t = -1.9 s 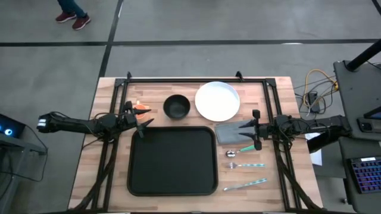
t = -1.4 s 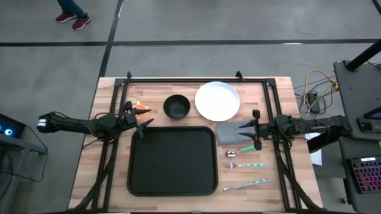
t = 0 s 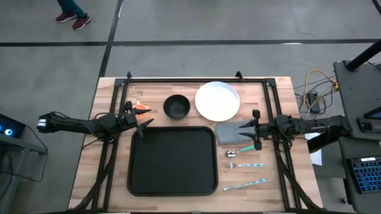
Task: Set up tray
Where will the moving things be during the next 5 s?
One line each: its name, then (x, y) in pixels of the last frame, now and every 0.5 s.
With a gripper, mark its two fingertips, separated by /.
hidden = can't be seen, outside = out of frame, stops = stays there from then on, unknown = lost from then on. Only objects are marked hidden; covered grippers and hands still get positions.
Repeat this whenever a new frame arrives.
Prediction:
robot's left gripper: (151, 111)/(154, 118) (151, 111)/(154, 118) (152, 111)/(154, 119) (149, 106)/(152, 113) (133, 94)/(138, 100) (133, 86)/(137, 94) (132, 90)/(135, 98) (144, 103)/(146, 112) (136, 110)/(141, 117) (134, 113)/(138, 119) (140, 109)/(144, 115)

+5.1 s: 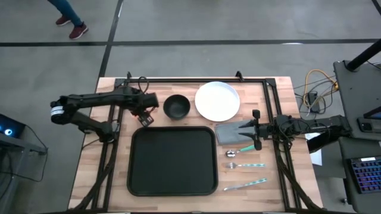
robot's left gripper: (140, 108)/(144, 114) (141, 111)/(145, 117) (141, 117)/(145, 123) (146, 117)/(146, 118) (147, 119)/(147, 119) (149, 115)/(149, 115) (152, 130)/(152, 130) (145, 141)/(145, 141) stops

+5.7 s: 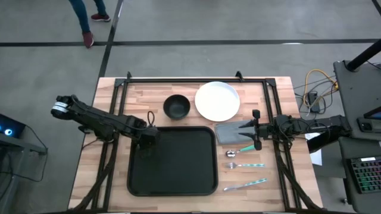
robot's left gripper: (148, 141)/(149, 145) (158, 127)/(158, 131) (159, 134)/(159, 139) (153, 149)/(153, 154) (152, 147)/(152, 151) (149, 144)/(149, 148) (157, 140)/(156, 144) (163, 125)/(163, 130) (169, 110)/(169, 115) (174, 115)/(174, 120) (178, 116)/(178, 120)

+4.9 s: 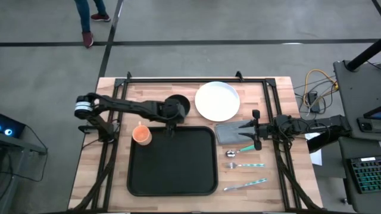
robot's left gripper: (178, 116)/(177, 120) (179, 114)/(179, 118) (180, 114)/(180, 118) (180, 115)/(180, 119) (180, 115)/(180, 119) (180, 117)/(180, 117) (180, 117)/(180, 117) (180, 117)/(180, 117) (180, 115)/(180, 119) (186, 111)/(185, 115) (191, 109)/(190, 113)

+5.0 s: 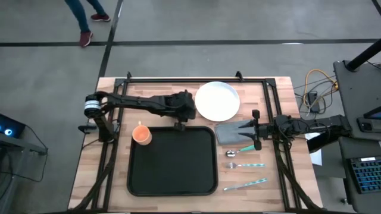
robot's left gripper: (191, 109)/(190, 113) (202, 112)/(200, 116) (205, 114)/(203, 118) (207, 115)/(205, 118) (207, 113)/(206, 117) (207, 115)/(205, 118) (207, 116)/(207, 116) (205, 113)/(205, 113) (210, 110)/(210, 110) (205, 115)/(205, 115) (206, 126)/(206, 126)

